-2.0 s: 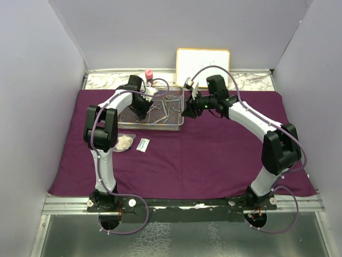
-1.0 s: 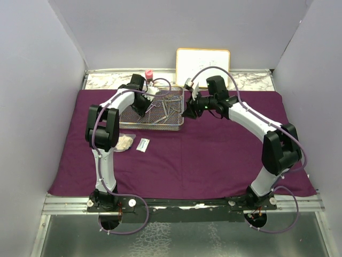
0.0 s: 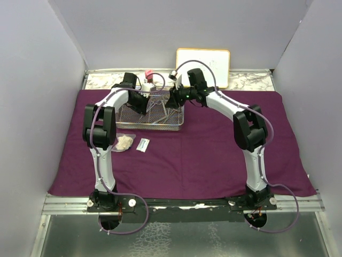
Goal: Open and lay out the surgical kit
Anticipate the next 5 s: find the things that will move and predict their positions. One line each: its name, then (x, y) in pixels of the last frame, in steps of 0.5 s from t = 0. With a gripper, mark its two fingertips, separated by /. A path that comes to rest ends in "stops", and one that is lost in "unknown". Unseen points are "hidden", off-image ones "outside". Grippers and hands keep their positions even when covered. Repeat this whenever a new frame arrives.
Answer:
robot's right gripper: (165, 106)/(168, 103) (159, 104)/(162, 101) (157, 104)/(161, 100) (157, 104)/(161, 101) (156, 104)/(160, 102) (157, 103)/(160, 102) (159, 104)/(160, 104) (158, 103)/(159, 103) (158, 102)/(158, 102) (149, 111)/(150, 112) (157, 105)/(158, 105)

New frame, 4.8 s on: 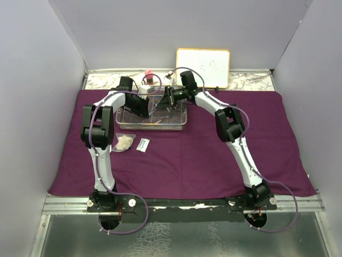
metal tweezers: (162, 119) (162, 119) (162, 119) (162, 119) (163, 119) (164, 114) (165, 109) hidden hidden hidden hidden
robot's left gripper: (147, 116)/(148, 117) (146, 107)/(151, 111) (154, 105)/(160, 110) (156, 114)/(161, 120) (158, 118)/(160, 121) (158, 116)/(159, 117) (156, 107)/(157, 108) (162, 112)/(162, 113) (168, 116)/(168, 117) (173, 119)/(172, 121) (173, 121)/(172, 123)
robot's right gripper: (156, 109)/(157, 109) (164, 97)/(165, 95) (189, 102)/(191, 100) (193, 108)/(195, 106) (194, 109)/(195, 107) (194, 109)/(196, 107) (193, 110)/(195, 108) (191, 115)/(193, 112) (189, 118)/(189, 116) (183, 125)/(183, 123) (182, 125)/(182, 125)

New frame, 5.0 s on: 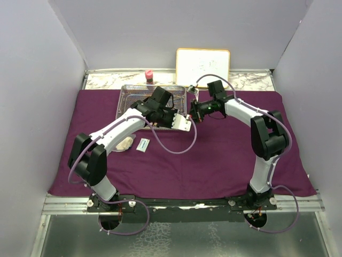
metal tweezers: hidden hidden (193, 103) (192, 102) (191, 105) (189, 106) (186, 109) (175, 130) (165, 150) (163, 154) (163, 154)
robot's left gripper: (173, 121)/(172, 123) (169, 105)/(173, 121) (167, 92)/(178, 96) (179, 101)/(186, 98) (184, 102)/(186, 100) (184, 101)/(185, 100) (183, 104)/(183, 104) (173, 122)/(173, 122) (164, 147)/(164, 148) stops
robot's right gripper: (182, 125)/(182, 125) (188, 119)/(189, 119) (198, 111)/(198, 110) (198, 109)/(199, 108) (196, 111)/(196, 111) (195, 112)/(195, 112) (192, 117)/(193, 116) (190, 120)/(192, 117) (193, 119)/(195, 115) stops

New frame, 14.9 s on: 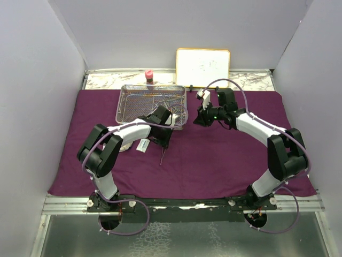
robot's left gripper: (167, 147)/(168, 148) (167, 148)/(167, 148) (164, 147)/(165, 147) (165, 144)/(166, 144) (163, 144)/(164, 144) (163, 142)/(163, 142) (165, 144)/(165, 144) (165, 140)/(166, 140) (163, 140)/(164, 140) (162, 136)/(165, 137) (147, 113)/(156, 118)
robot's right gripper: (194, 122)/(195, 120) (194, 122)/(195, 120) (193, 122)/(195, 120) (194, 122)/(195, 120) (194, 121)/(195, 120) (194, 122)/(196, 120) (195, 123)/(196, 121) (195, 123)/(196, 121) (195, 123)/(196, 121) (194, 123)/(196, 121) (194, 117)/(198, 112)

